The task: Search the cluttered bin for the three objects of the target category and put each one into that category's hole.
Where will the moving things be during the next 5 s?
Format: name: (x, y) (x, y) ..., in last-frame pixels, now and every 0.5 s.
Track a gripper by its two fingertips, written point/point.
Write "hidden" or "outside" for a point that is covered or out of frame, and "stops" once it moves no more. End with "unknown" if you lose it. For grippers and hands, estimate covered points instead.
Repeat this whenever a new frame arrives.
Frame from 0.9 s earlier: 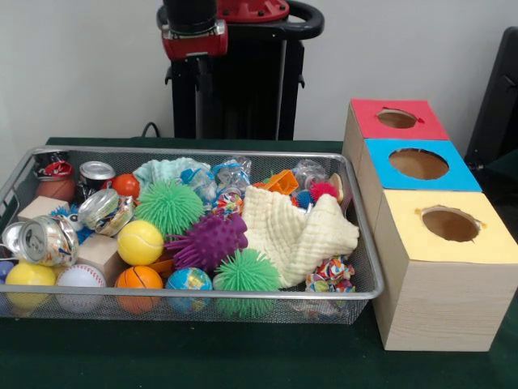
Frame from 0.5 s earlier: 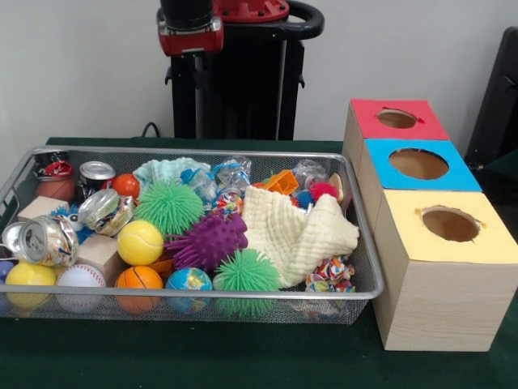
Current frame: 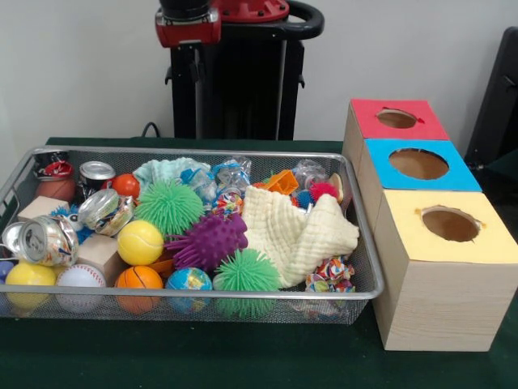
yellow tennis ball: (140, 243) (140, 243) (140, 243) (140, 243) (140, 243) (140, 243) (140, 243) (140, 243) (134, 246) (124, 250) (118, 250)
green spiky ball: (168, 209) (168, 209) (168, 209) (168, 209) (168, 209) (168, 209) (168, 209) (168, 209) (164, 213) (160, 222) (159, 233)
gripper: (198, 79)/(198, 79) (202, 88)/(202, 88) (189, 125)/(189, 125) (175, 161)/(175, 161) (159, 179)/(129, 182) (149, 176)/(111, 180) (127, 181)/(91, 183) (144, 184)/(110, 186) (171, 208)/(139, 211) (126, 245)/(94, 246) (133, 274)/(99, 276)

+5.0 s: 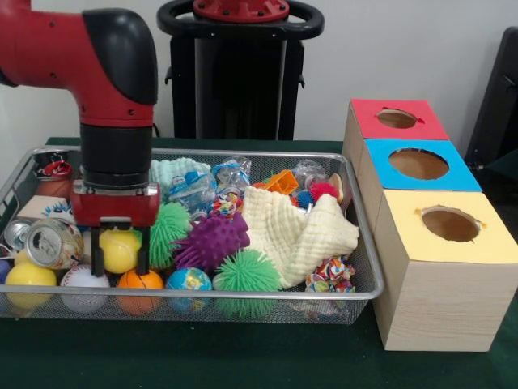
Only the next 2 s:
yellow tennis ball: (118, 250) (120, 248) (110, 247) (109, 246) (113, 240)
gripper: (131, 275)/(98, 276) (134, 274)/(102, 274) (120, 272)/(87, 271) (121, 271)/(88, 270) (124, 267)/(92, 265)

